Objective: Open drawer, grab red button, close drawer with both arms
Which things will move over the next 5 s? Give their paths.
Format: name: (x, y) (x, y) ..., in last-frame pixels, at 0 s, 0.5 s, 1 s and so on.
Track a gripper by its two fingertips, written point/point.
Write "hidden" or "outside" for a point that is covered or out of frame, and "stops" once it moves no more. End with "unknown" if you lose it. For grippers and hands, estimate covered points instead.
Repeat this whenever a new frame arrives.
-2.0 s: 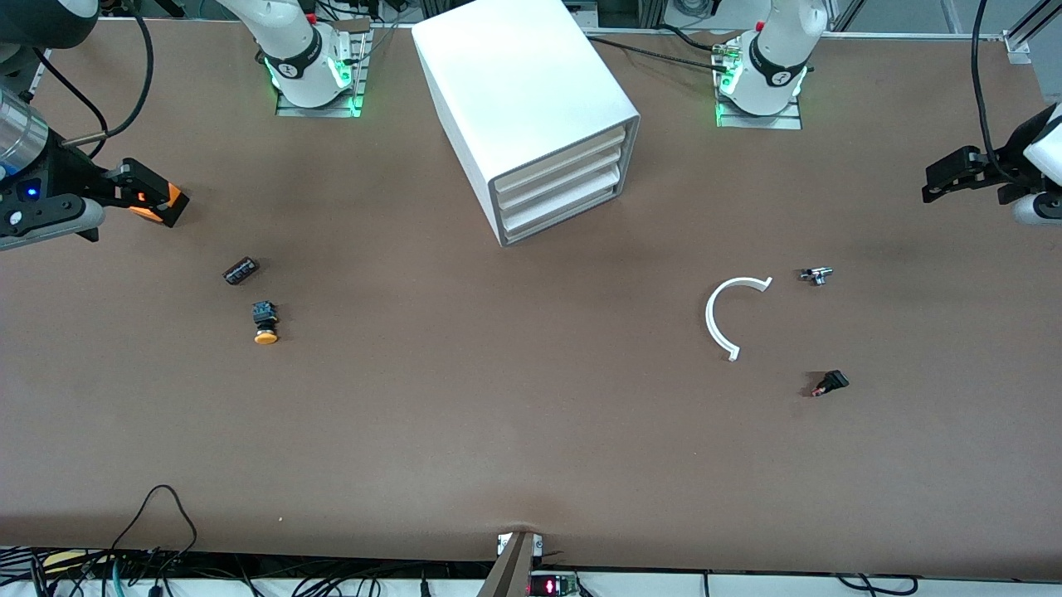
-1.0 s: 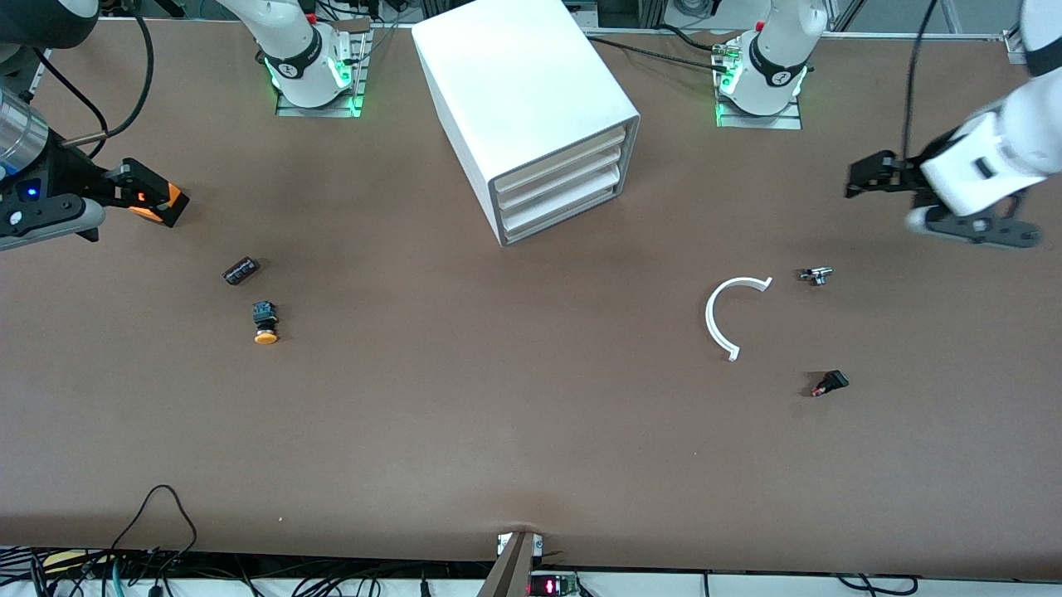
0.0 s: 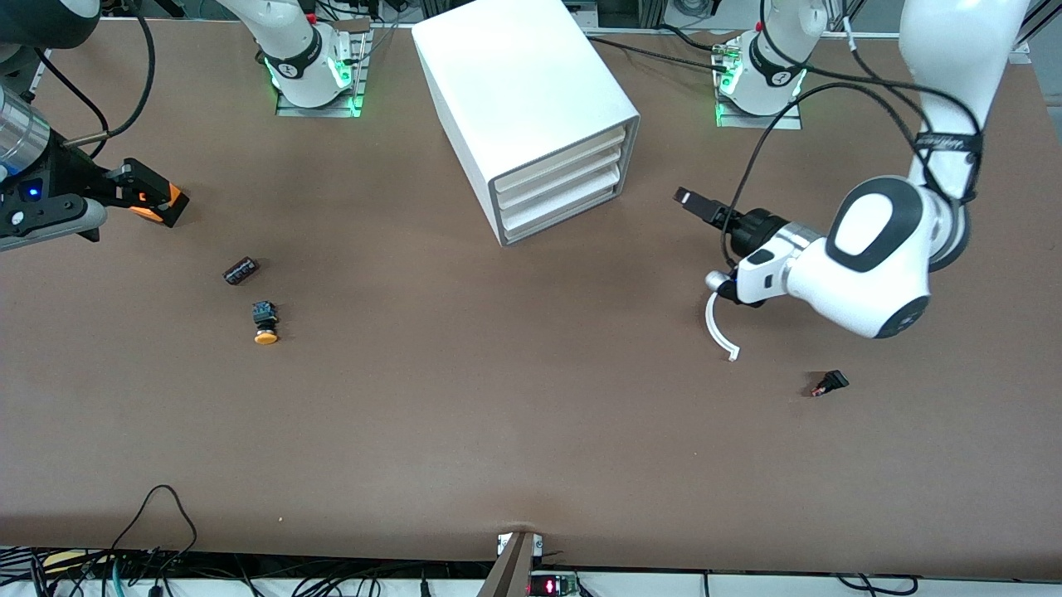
white drawer: (558, 161) (558, 161) (558, 161) (558, 161) (558, 161) (558, 163) (563, 178) (569, 194) stops
red push button: hidden hidden hidden hidden hidden hidden (535, 181) (551, 199) stops
robot's left gripper: (676, 192)/(706, 207) (617, 195)/(634, 211) (594, 190)/(599, 206) (558, 174)/(560, 187) (555, 175)/(557, 181) (557, 178)/(558, 183) (567, 196)/(568, 200) (585, 219)/(586, 222) (598, 233)/(599, 237) (598, 232)/(599, 238) (605, 229)/(608, 237)
robot's right gripper: (100, 235)/(168, 218) (99, 235)/(168, 218) (99, 235)/(168, 218) (99, 235)/(168, 218) (99, 235)/(167, 218) (96, 236)/(165, 219) (96, 243)/(165, 226) (108, 259)/(176, 241) (109, 262)/(176, 245) (153, 260)/(214, 240) (248, 249)/(306, 232)

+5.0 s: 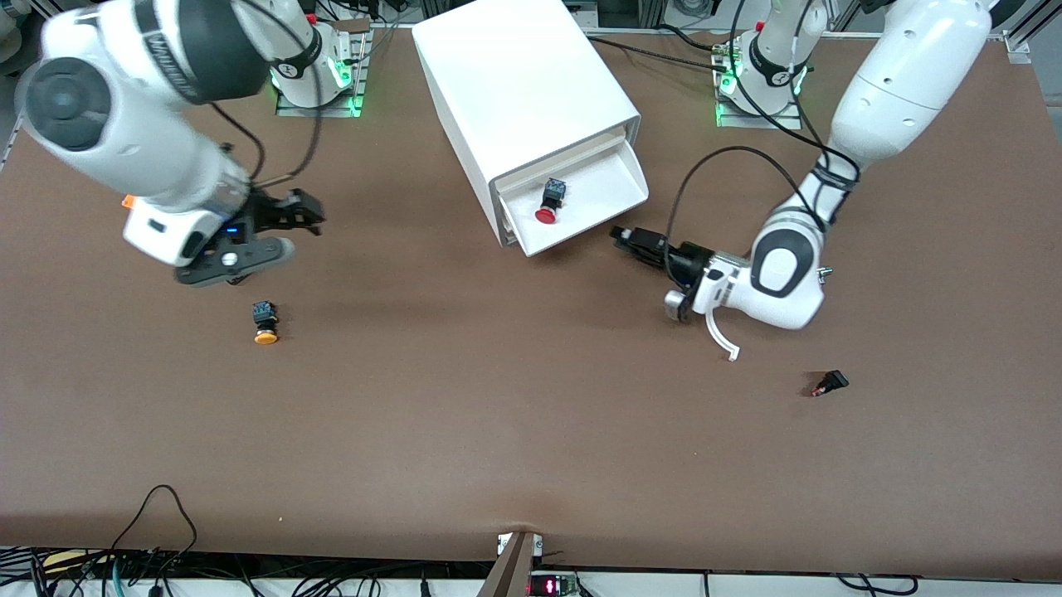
red push button: (551, 199) hidden hidden hidden hidden hidden hidden hidden (543, 222) (512, 243) (441, 278)
robot's left gripper: (610, 232)/(614, 241) (696, 255)/(713, 277) (784, 269)/(811, 298) (856, 261)/(895, 293) (897, 246)/(947, 266) (905, 214)/(964, 213) (905, 214)/(964, 206) (910, 229)/(969, 220) (918, 241)/(982, 238) (898, 246)/(960, 246) (821, 264)/(882, 265)
robot's right gripper: (257, 248)/(315, 231) (365, 246)/(421, 240) (479, 237)/(531, 242) (535, 219)/(581, 236) (542, 202)/(585, 221) (535, 193)/(577, 212) (542, 200)/(566, 211) (545, 201)/(563, 209) (538, 215)/(557, 222) (516, 231)/(535, 238) (436, 271)/(458, 273)

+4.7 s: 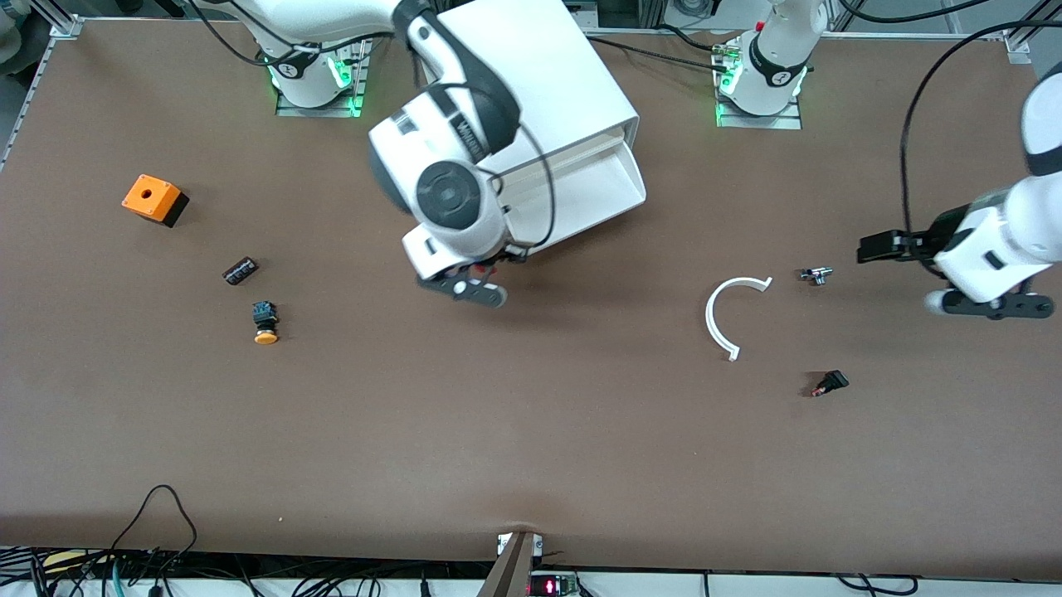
white drawer: (569, 194) (569, 194) (569, 194) (569, 194) (568, 192) (564, 181) (560, 170) (558, 161) stops
red push button: (484, 262) (400, 293) (303, 298) (206, 303) (184, 308) (187, 317) (196, 322) (204, 325) (204, 325) hidden hidden
robot's left gripper: (862, 256)/(922, 259) (754, 272)/(812, 266) (655, 275)/(703, 259) (604, 262)/(646, 243) (580, 251)/(620, 231) (560, 233)/(599, 213) (544, 215)/(582, 195) (536, 207)/(574, 188) (548, 228)/(587, 208) (613, 274)/(658, 258) (713, 294)/(763, 289)
robot's right gripper: (479, 250)/(500, 256) (388, 287)/(411, 286) (296, 311)/(318, 305) (190, 307)/(210, 298) (170, 309)/(188, 299) (176, 324)/(194, 314) (192, 330)/(210, 321) (183, 339)/(218, 322) (198, 347)/(242, 329) (217, 335)/(266, 318) (212, 331)/(262, 314)

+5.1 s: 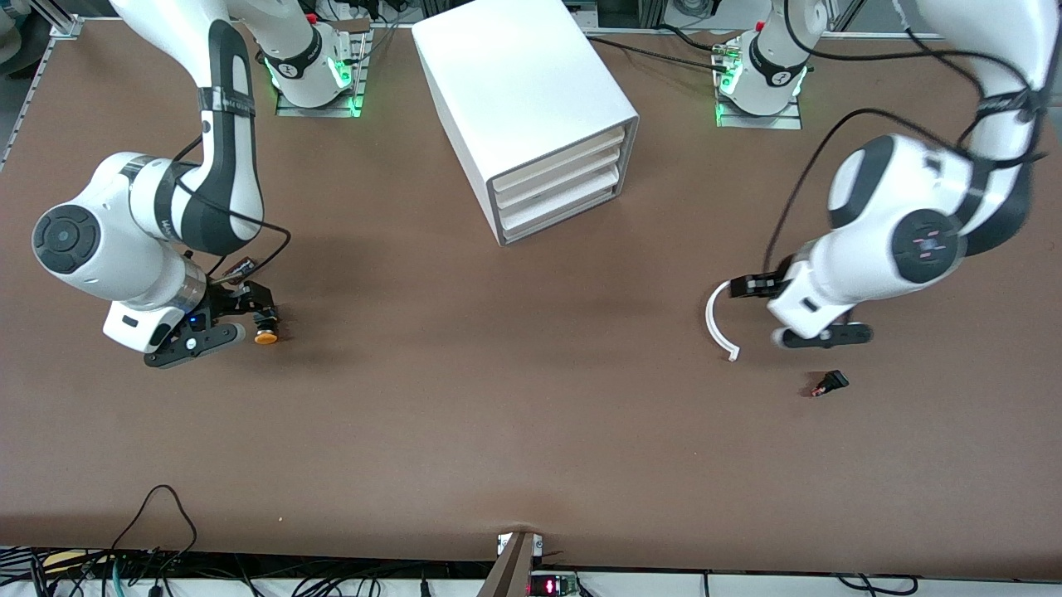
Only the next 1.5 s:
robot's left gripper: (737, 291)/(789, 288) (841, 260)/(899, 261) (896, 202)/(959, 201) (916, 169)/(982, 167)
robot's right gripper: (213, 329)/(264, 312) (185, 288)/(240, 267) (127, 216)/(189, 193) (103, 201)/(169, 177)

